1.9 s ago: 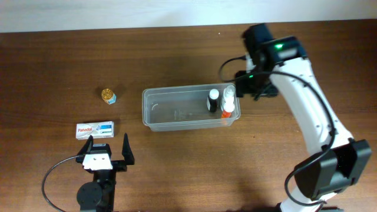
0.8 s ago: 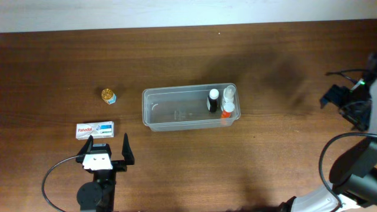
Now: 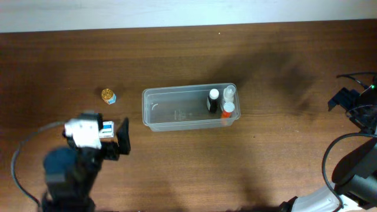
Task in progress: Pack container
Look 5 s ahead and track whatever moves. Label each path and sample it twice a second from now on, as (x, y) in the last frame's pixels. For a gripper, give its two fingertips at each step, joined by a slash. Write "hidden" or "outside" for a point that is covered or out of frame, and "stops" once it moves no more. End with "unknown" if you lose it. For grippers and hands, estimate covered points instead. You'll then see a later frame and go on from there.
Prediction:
white Panadol box: (95, 130) hidden (95, 130) (95, 130) (95, 131) (96, 133) (96, 134) (95, 135) (95, 132) (94, 109) (107, 84)
robot's left gripper: (90, 117)/(125, 120) (121, 115)/(148, 117) (97, 130)/(119, 108) (91, 147)/(100, 120) (94, 147)/(101, 123) (93, 148)/(104, 125) (92, 145)/(104, 130) (88, 143)/(100, 131) (89, 140)/(96, 133) (93, 112)/(99, 107) (105, 88)/(112, 85)

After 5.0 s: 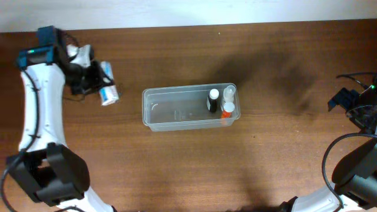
white Panadol box: (107, 84) (158, 88) (166, 96) (174, 103) (183, 110) (183, 112) (183, 115) (183, 117) (184, 119) (183, 117) (183, 115)
robot's left gripper: (105, 88)/(112, 85) (155, 89)/(162, 92) (166, 86)/(171, 92) (173, 99)/(175, 107) (181, 105)/(181, 115) (182, 107)/(182, 117) (183, 110)/(183, 119) (183, 108)/(183, 121) (181, 104)/(181, 123) (181, 82)/(185, 104) (147, 72)/(171, 90)

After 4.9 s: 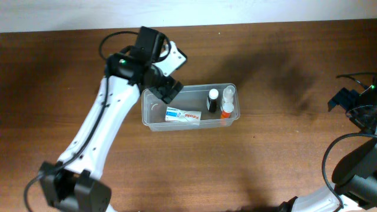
small jar with gold lid: hidden (108, 96) (108, 96) (108, 96) (108, 96) (109, 95) (110, 87) (111, 80) (124, 70) (150, 70) (161, 97)
robot's left gripper: (154, 71)/(176, 91) (87, 86)/(118, 81) (93, 93)/(120, 88) (94, 90)/(120, 85) (97, 97)/(122, 95) (102, 100)/(121, 99) (107, 99)/(116, 99) (107, 91)/(117, 90) (125, 70)/(135, 70) (150, 72)/(161, 74) (159, 96)/(169, 100)

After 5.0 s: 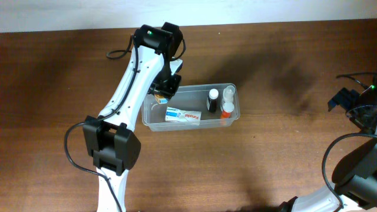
small jar with gold lid: (161, 97) (164, 99) (166, 101) (166, 103) (166, 105) (165, 104) (163, 106) (163, 105) (163, 104) (161, 103) (158, 101)
robot's left gripper: (159, 96)/(169, 100) (160, 98)/(170, 100) (163, 100)/(172, 102) (161, 104)/(170, 107) (161, 104)/(170, 105) (160, 102)/(170, 103) (158, 107)/(168, 108) (159, 104)/(169, 105) (159, 103)/(169, 104) (158, 100)/(168, 101) (153, 100)/(163, 101)

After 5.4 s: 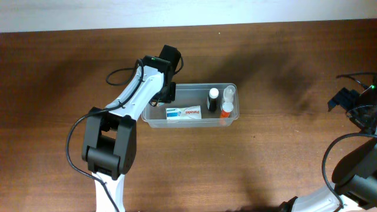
robot's left gripper: (154, 99)/(164, 100) (154, 104)/(163, 105) (154, 105)/(163, 105) (154, 104)/(164, 105) (154, 104)/(164, 105) (154, 104)/(165, 105) (154, 104)/(165, 104) (153, 100)/(165, 101) (152, 95)/(165, 95) (130, 91)/(162, 92) (87, 121)/(129, 120)

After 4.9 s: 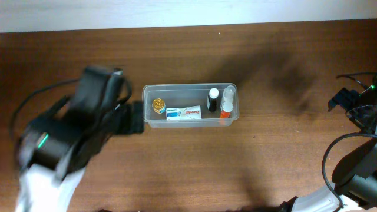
robot's left gripper: (96, 114)/(136, 114) (56, 169)/(102, 167) (57, 152)/(98, 142) (83, 133)/(114, 126) (85, 134)/(116, 128) (93, 139)/(123, 133) stops
robot's right gripper: (330, 111)/(356, 132) (330, 111)/(356, 132) (330, 111)/(356, 132) (330, 111)/(356, 132) (330, 111)/(356, 132) (330, 111)/(356, 132) (330, 111)/(356, 132) (326, 108)/(352, 127) (285, 93)/(321, 102) (273, 103)/(306, 100) (261, 126)/(290, 120)

